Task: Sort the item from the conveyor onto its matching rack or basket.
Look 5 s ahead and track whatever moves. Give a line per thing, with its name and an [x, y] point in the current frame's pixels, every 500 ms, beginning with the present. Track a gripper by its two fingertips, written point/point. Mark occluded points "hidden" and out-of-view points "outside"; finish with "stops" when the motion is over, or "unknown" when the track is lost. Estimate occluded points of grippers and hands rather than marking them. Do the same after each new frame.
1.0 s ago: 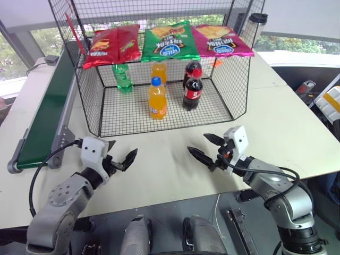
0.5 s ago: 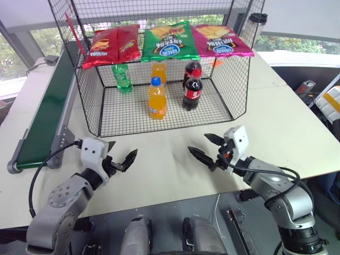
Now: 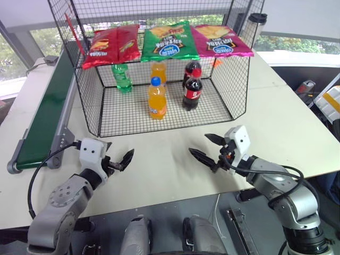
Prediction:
green soda bottle with yellow cap: hidden hidden hidden [61, 48] [54, 58] [47, 73] [38, 93] [30, 112] [30, 112] [35, 108] [84, 107]
left gripper: [112, 142]/[134, 149] [110, 143]/[132, 150] [110, 143]/[132, 149] [109, 142]/[132, 148] [95, 132]/[121, 136] [47, 127]/[78, 126] [31, 132]/[66, 132] [24, 126]/[58, 124] [26, 118]/[57, 119] [38, 107]/[65, 112] [86, 110]/[110, 117]
right gripper: [189, 148]/[204, 134] [188, 150]/[203, 136] [185, 158]/[198, 139] [179, 155]/[191, 132] [181, 150]/[193, 131] [180, 151]/[192, 131] [175, 151]/[186, 128] [175, 159]/[184, 133] [176, 160]/[185, 134] [177, 160]/[186, 135] [179, 157]/[189, 133]

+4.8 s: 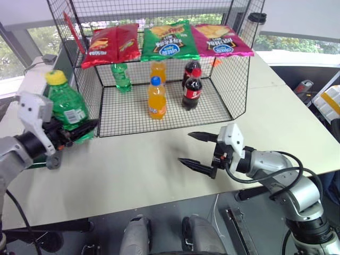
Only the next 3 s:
green soda bottle with yellow cap: [70, 109] [107, 103] [132, 100] [132, 100] [125, 100] [126, 103] [124, 104]
left gripper: [73, 112]/[99, 120] [106, 108]/[128, 112] [127, 106]/[146, 107] [126, 105]/[144, 106] [119, 105]/[137, 105] [116, 107]/[139, 107] [112, 108]/[138, 107]
right gripper: [178, 158]/[188, 134] [180, 156]/[192, 133] [181, 153]/[194, 131] [177, 148]/[191, 126] [174, 143]/[189, 122] [182, 145]/[197, 127] [185, 147]/[201, 130]

